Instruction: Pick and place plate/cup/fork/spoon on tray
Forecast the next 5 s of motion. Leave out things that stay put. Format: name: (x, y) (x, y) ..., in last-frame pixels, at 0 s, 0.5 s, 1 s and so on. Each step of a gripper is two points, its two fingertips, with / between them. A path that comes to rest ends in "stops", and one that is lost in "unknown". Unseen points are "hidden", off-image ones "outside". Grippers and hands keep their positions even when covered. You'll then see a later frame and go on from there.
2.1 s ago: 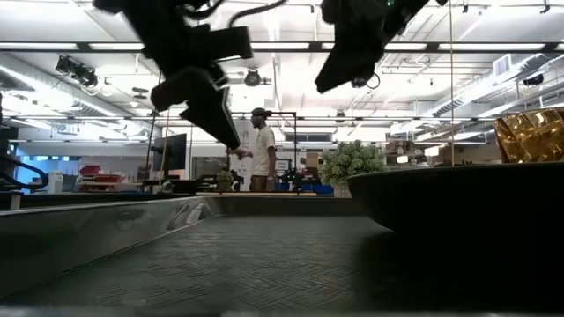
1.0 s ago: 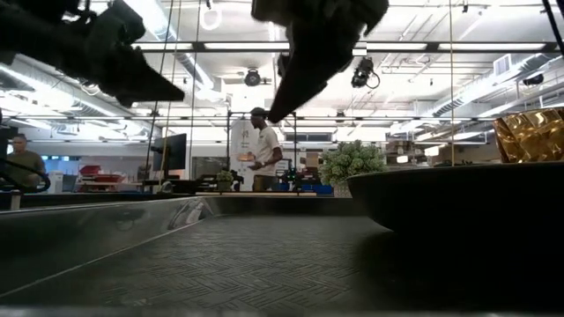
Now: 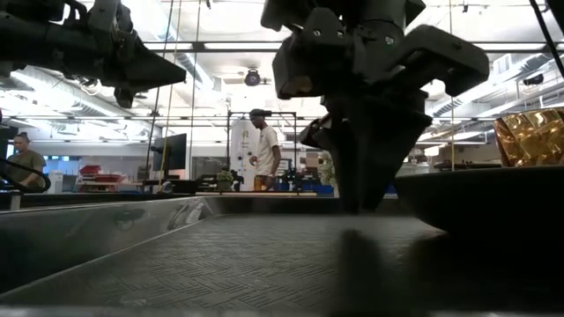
robot's left gripper: (186, 75)/(186, 72) (186, 74)/(187, 71) (186, 76)/(186, 73) (186, 74)/(187, 72) (184, 68)/(185, 67) (184, 64)/(185, 63) (183, 66)/(185, 65) (184, 69)/(185, 67) (183, 71)/(185, 70) (180, 100)/(181, 99) (180, 101)/(181, 99)
robot's right gripper: (366, 208)/(350, 211) (357, 198)/(343, 202) (300, 144)/(300, 147) (295, 158)/(302, 158) (289, 155)/(297, 157) (275, 154)/(284, 157) (274, 164)/(282, 167) (279, 182)/(287, 184) (267, 169)/(276, 169) (281, 190)/(293, 190) (281, 199)/(295, 198)

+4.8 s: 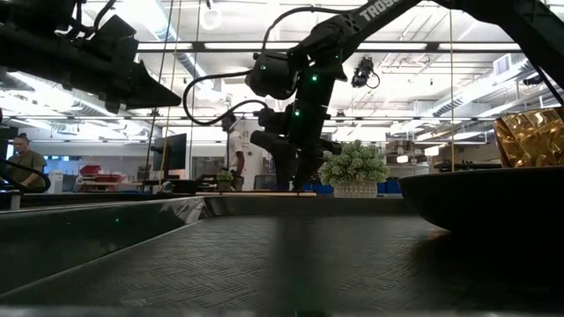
fork with orange handle: hidden hidden hidden hidden hidden hidden (297, 189) (302, 185) (311, 176) (320, 166) (329, 160)
robot's left gripper: (180, 101)/(181, 100) (180, 101)/(181, 100) (180, 101)/(181, 100) (180, 101)/(181, 100) (180, 101)/(181, 100) (180, 101)/(181, 100) (180, 101)/(181, 100) (179, 104)/(180, 103) (177, 109)/(179, 108) (176, 113)/(177, 112) (174, 117)/(176, 116)
robot's right gripper: (279, 190)/(295, 190) (280, 201)/(293, 200) (284, 209)/(296, 208) (287, 209)/(297, 208) (293, 209)/(296, 209) (295, 209)/(295, 209) (294, 200)/(294, 200) (290, 184)/(291, 184) (298, 175)/(299, 175) (309, 168)/(310, 168) (318, 165)/(319, 165)

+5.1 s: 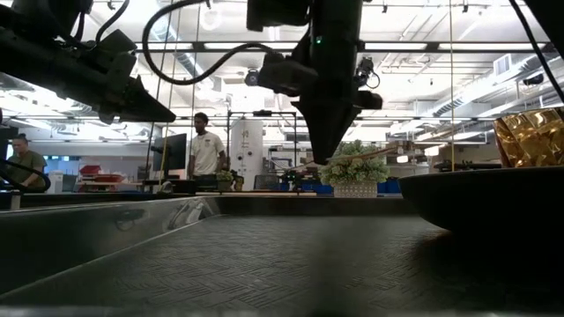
fork with orange handle: (331, 158) (328, 147) (323, 135) (326, 137) (323, 122) (342, 128) (373, 157) (396, 169) (395, 211) (389, 247) (389, 247)
robot's right gripper: (320, 164)/(321, 164) (304, 155)/(304, 155) (294, 146)/(294, 146) (300, 143)/(301, 144) (291, 149)/(291, 149) (317, 149)/(318, 149) (329, 185)/(330, 185) (339, 189)/(342, 190) (343, 189)/(347, 191) (342, 188)/(355, 193) (277, 171)/(286, 175)

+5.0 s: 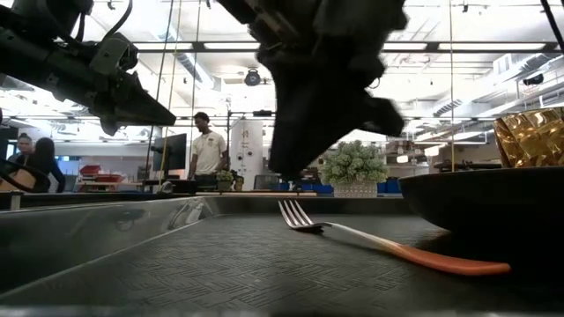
fork with orange handle: (389, 247) (389, 247) (389, 247) (389, 247) (379, 242) (364, 237) (357, 244) (350, 251) stops
robot's left gripper: (175, 120)/(176, 118) (175, 114)/(176, 110) (176, 113)/(176, 109) (177, 114)/(178, 110) (177, 114)/(178, 110) (177, 114)/(178, 110) (177, 113)/(177, 109) (183, 99)/(184, 94) (182, 103)/(184, 94) (184, 107)/(187, 98) (185, 109)/(189, 102)
robot's right gripper: (277, 171)/(286, 175) (235, 160)/(237, 161) (242, 188)/(243, 188) (248, 184)/(248, 184) (268, 197)/(268, 197) (291, 207)/(291, 207) (293, 176)/(293, 176) (303, 153)/(303, 153) (308, 132)/(308, 132) (313, 119)/(313, 119) (313, 104)/(313, 104)

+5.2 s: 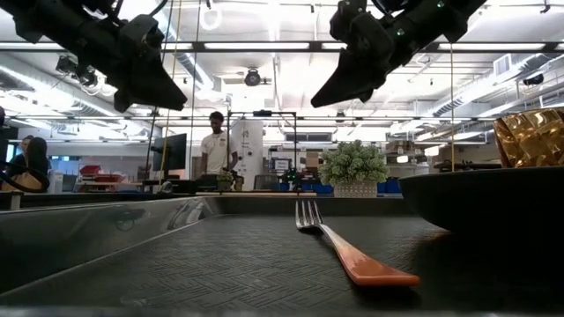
robot's left gripper: (184, 107)/(187, 100) (190, 128)/(194, 122) (194, 135)/(198, 131) (198, 132)/(201, 129) (209, 126)/(214, 123) (215, 162)/(219, 160) (222, 180)/(227, 178) (243, 190)/(248, 189) (243, 184)/(245, 185) (236, 206)/(238, 209) (226, 212)/(227, 214)
robot's right gripper: (312, 104)/(312, 104) (308, 99)/(308, 99) (309, 96)/(309, 96) (307, 89)/(307, 89) (311, 104)/(311, 105) (326, 87)/(326, 87) (336, 67)/(336, 67) (335, 73)/(335, 73) (333, 67)/(333, 67) stops

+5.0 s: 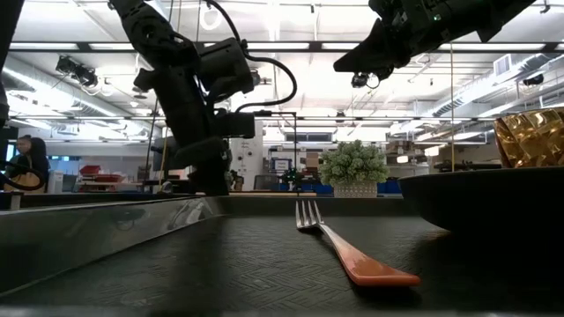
spoon with yellow handle: hidden hidden hidden (242, 153) (275, 107) (305, 109) (333, 122) (300, 130) (239, 140) (226, 171) (219, 189)
robot's left gripper: (226, 212)/(227, 214) (227, 210)/(229, 211) (244, 186)/(247, 186) (259, 157)/(264, 155) (281, 113)/(288, 107) (358, 105)/(367, 97) (387, 115)/(398, 108) (315, 155)/(328, 150) (262, 169)/(276, 165) (248, 191)/(262, 188) (243, 220)/(259, 218)
robot's right gripper: (334, 67)/(334, 67) (334, 66)/(334, 66) (338, 53)/(338, 53) (346, 54)/(345, 54) (403, 46)/(403, 46) (492, 20)/(492, 20) (540, 26)/(540, 26) (547, 27)/(547, 27) (550, 44)/(550, 44) stops

